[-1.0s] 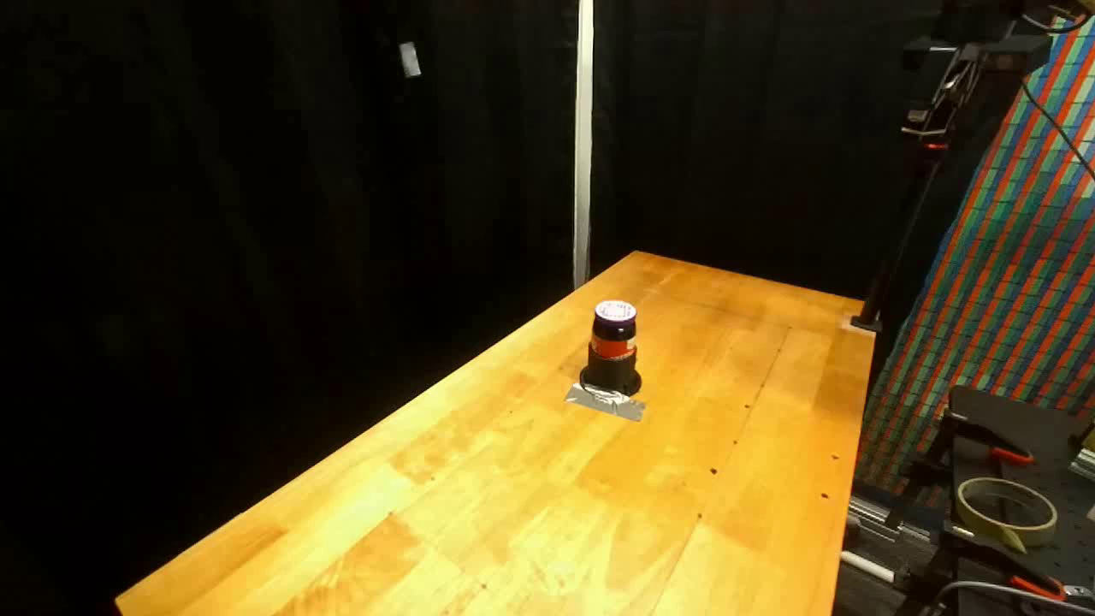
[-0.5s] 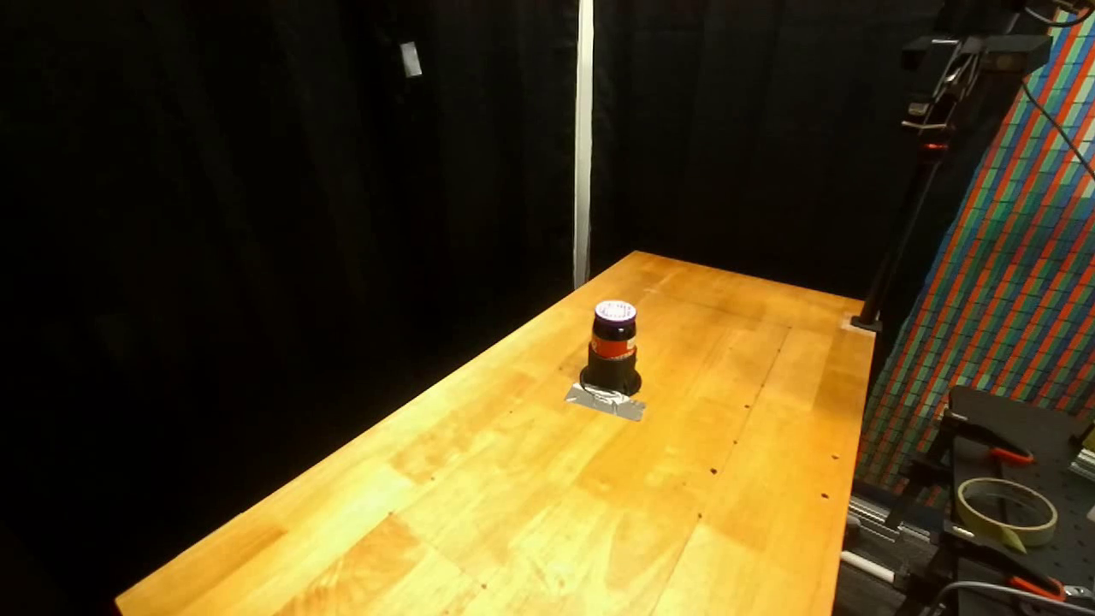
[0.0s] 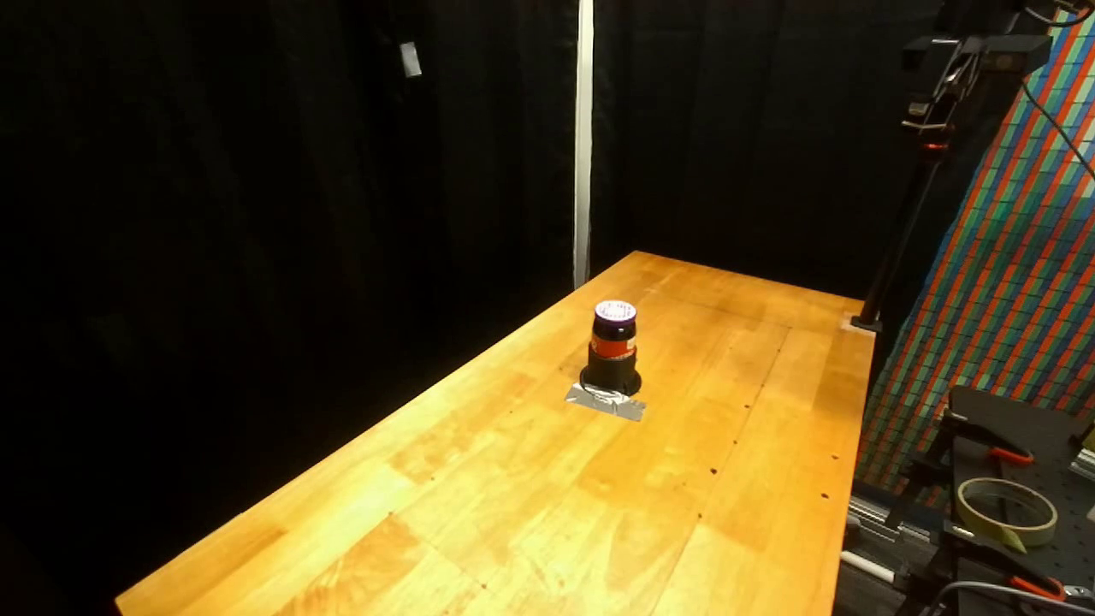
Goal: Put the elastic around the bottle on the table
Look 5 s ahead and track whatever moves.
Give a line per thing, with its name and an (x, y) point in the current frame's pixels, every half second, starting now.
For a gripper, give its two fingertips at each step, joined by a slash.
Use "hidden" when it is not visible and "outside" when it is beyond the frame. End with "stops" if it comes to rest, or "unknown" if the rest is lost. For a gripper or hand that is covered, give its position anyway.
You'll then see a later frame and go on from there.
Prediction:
thin elastic band: hidden hidden hidden hidden hidden (663, 254) (624, 273) (608, 295) (606, 312) (614, 319) (624, 323)
gripper: (932, 129)/(910, 134) (932, 129)/(910, 134) (932, 129)/(910, 134) (878, 153)/(864, 164) (760, 206)/(741, 225) (671, 246)/(646, 269) (634, 267)/(607, 288) (622, 287)/(594, 307) (619, 307)/(591, 327) (632, 313)/(604, 333) (653, 312)/(626, 330)

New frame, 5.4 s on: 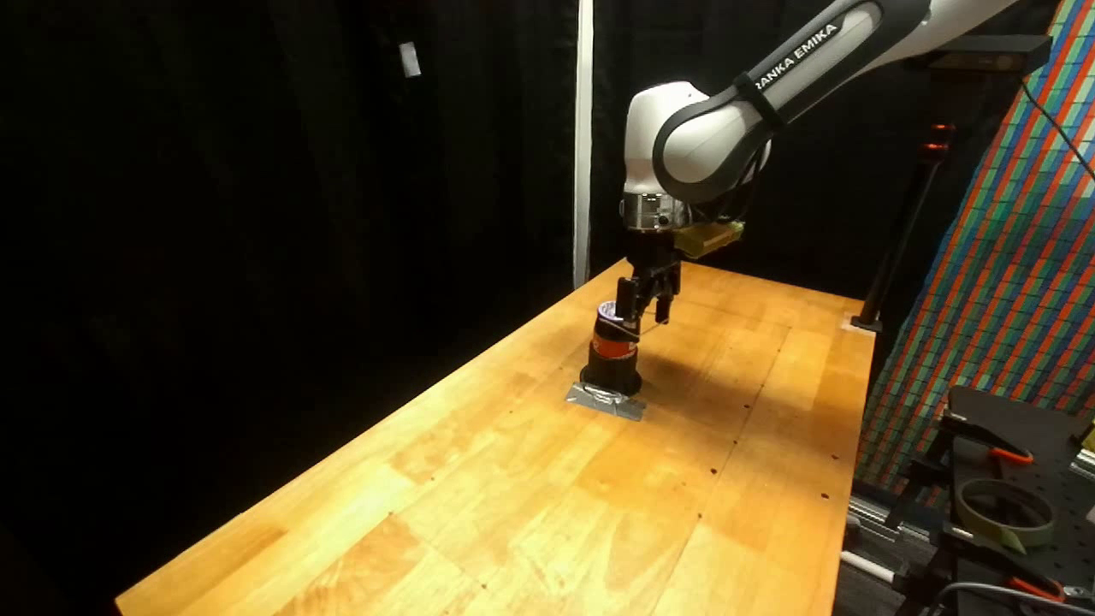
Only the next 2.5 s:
gripper: (662, 322)/(635, 340) (662, 333)/(649, 342) (663, 326)/(663, 326) (659, 326)/(659, 326) (674, 324)/(674, 324) (678, 326)/(678, 326)

